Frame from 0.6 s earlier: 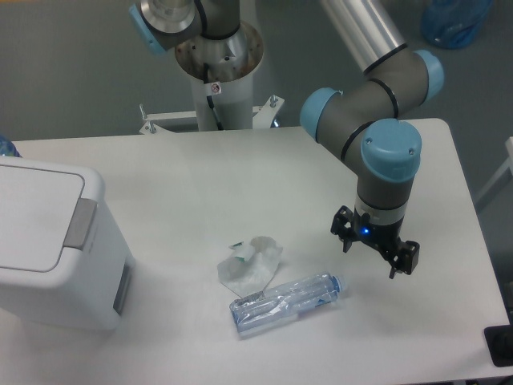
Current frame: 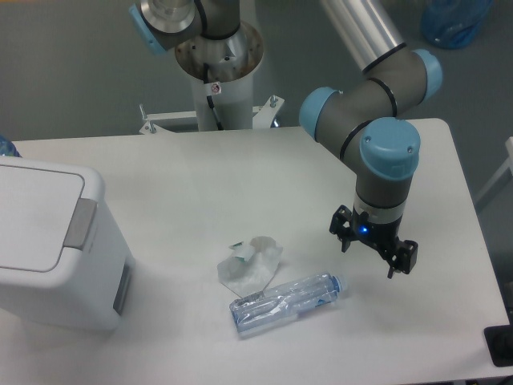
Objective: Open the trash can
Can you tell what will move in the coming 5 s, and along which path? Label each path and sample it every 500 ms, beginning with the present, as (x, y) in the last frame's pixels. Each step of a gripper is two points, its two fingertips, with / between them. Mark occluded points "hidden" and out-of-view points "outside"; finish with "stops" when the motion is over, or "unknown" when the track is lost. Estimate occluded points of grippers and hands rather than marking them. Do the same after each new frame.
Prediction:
gripper: (392, 274)/(349, 250) (383, 278)/(339, 256) (368, 281)/(320, 262) (334, 285)/(282, 266) (314, 285)/(261, 266) (290, 287)/(237, 272) (270, 290)/(217, 274) (288, 288)/(235, 273) (250, 275)/(192, 255) (179, 255)/(119, 229) (150, 258)/(92, 229)

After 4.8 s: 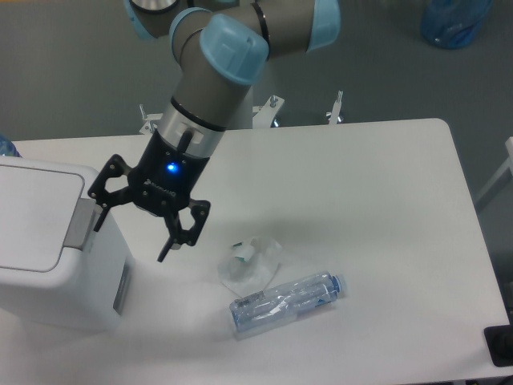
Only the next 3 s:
gripper: (160, 259)/(102, 231) (144, 256)/(86, 227) (140, 254)/(84, 226) (140, 257)/(84, 228) (140, 258)/(85, 230) (142, 257)/(82, 227) (270, 274)/(213, 254)

